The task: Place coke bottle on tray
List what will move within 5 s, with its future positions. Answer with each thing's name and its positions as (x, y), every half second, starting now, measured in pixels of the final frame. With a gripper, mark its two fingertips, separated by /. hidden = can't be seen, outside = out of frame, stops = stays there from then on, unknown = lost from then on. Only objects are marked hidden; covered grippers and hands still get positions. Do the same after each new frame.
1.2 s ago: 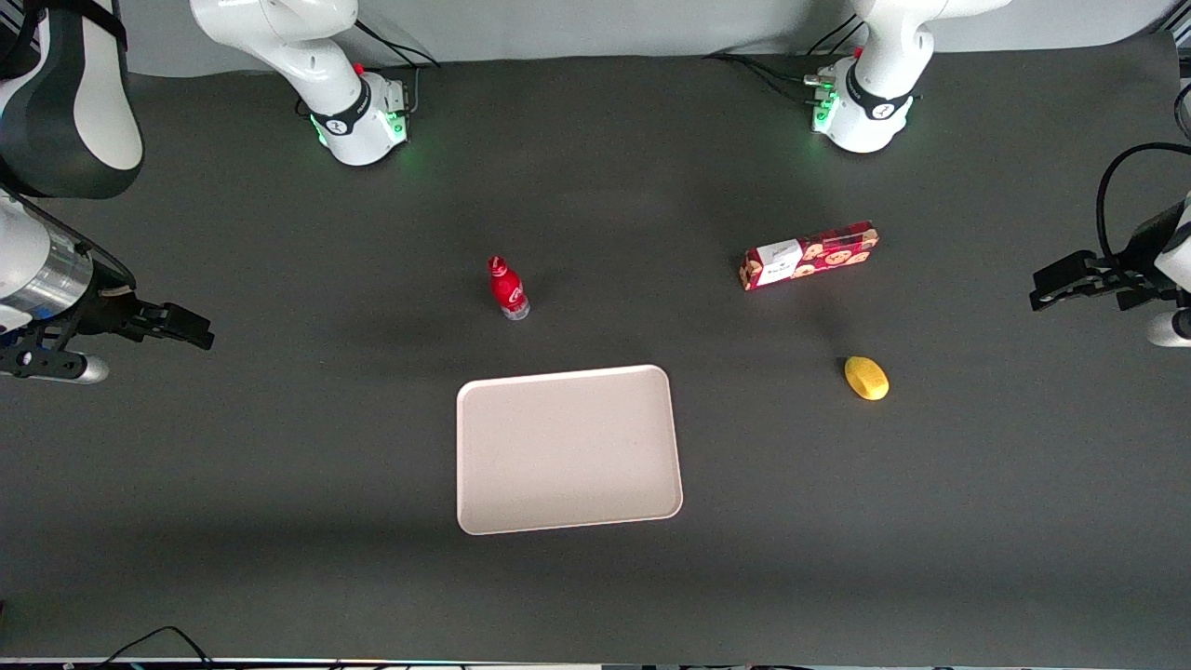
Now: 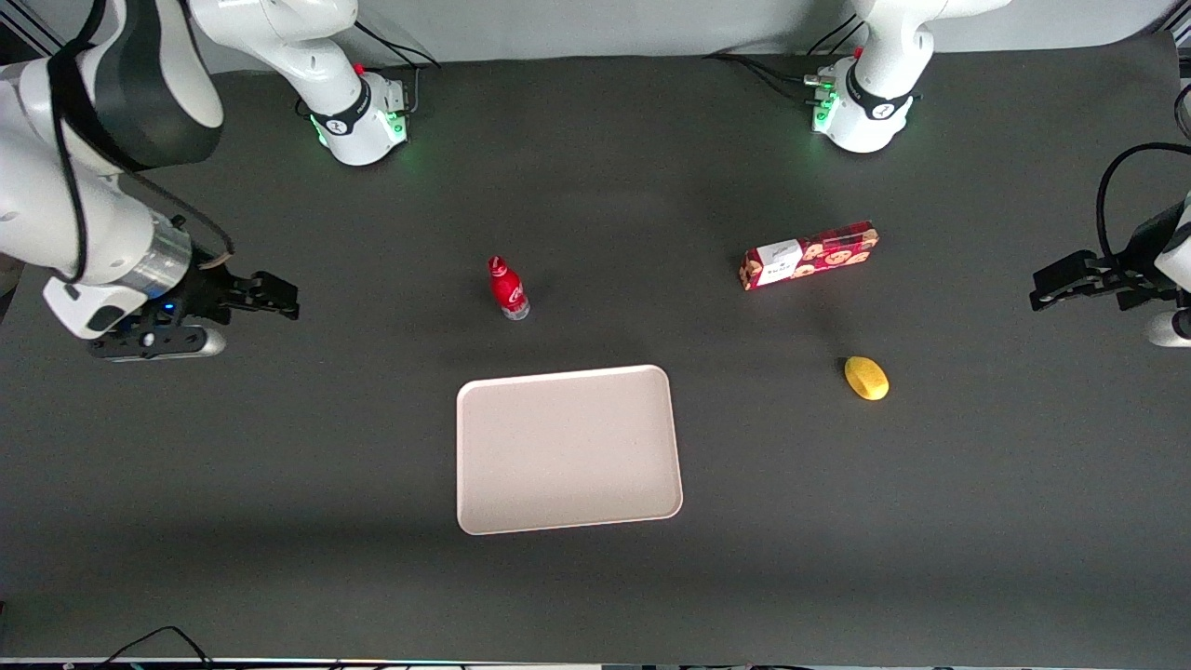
red coke bottle: (508, 289) (508, 289) (508, 289) (508, 289) (508, 289) (508, 289) (510, 289) (512, 290) (498, 271) (462, 232) (465, 274)
gripper: (232, 318)/(295, 314) (369, 268)/(433, 250) (425, 248)/(485, 227) (464, 263)/(516, 243) (469, 266)/(519, 248) (476, 276)/(525, 258) (483, 275)/(520, 262) (494, 273)/(511, 267) (485, 255)/(504, 249) (432, 202)/(456, 193) (439, 236)/(462, 227)

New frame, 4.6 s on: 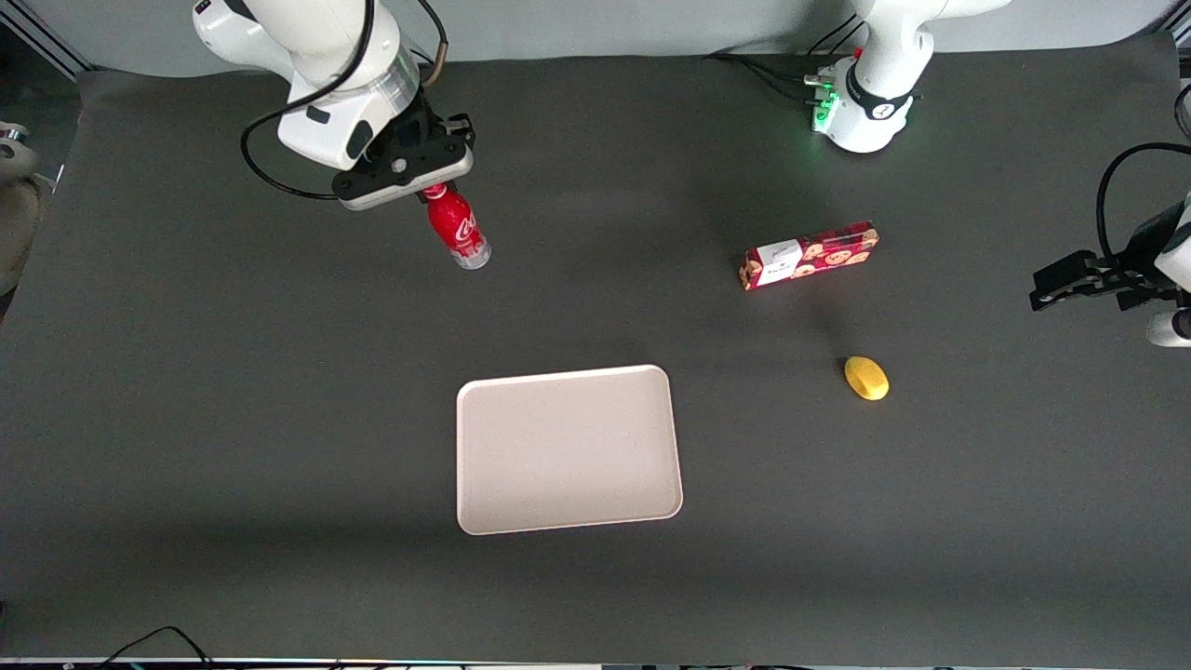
red coke bottle: (456, 225) (466, 283) (467, 323) (468, 366) (471, 415) (473, 448) stops
gripper: (427, 195)/(451, 187) (441, 255)/(465, 246) (437, 314)/(460, 306) (445, 349)/(468, 342) (436, 415)/(458, 409) (451, 433)/(471, 428) (454, 439)/(474, 434) (438, 445)/(487, 431) (419, 447)/(478, 431) (233, 354)/(302, 345) (147, 323)/(211, 322)

